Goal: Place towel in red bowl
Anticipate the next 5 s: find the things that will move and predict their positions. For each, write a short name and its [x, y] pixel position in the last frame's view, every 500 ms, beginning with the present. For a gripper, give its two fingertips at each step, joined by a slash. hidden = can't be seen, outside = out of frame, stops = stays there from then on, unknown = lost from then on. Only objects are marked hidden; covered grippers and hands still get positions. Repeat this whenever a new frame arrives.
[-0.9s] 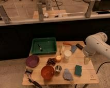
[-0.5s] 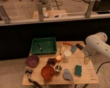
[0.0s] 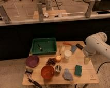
robot's right gripper: [85, 64]/[82, 52] [85, 64]/[82, 52] [85, 64]/[82, 52] [85, 64]/[82, 52] [83, 68]/[79, 55] [79, 81]/[74, 66] [77, 83]/[72, 68] [74, 80]/[69, 67] [73, 81]/[68, 68] [71, 82]/[67, 70] [68, 81]/[65, 75]

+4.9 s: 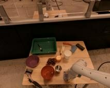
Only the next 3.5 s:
gray-blue towel: [68, 76] [69, 75] [69, 72] [65, 69] [55, 70] [46, 71] [46, 72] [46, 73]
robot's right gripper: [69, 81]/[65, 73] [66, 78]/[66, 77] [70, 73]/[69, 72] [65, 69]/[65, 69] [52, 70]/[52, 69] [47, 74]/[45, 70] [50, 79]/[42, 69] [50, 79]/[42, 68]

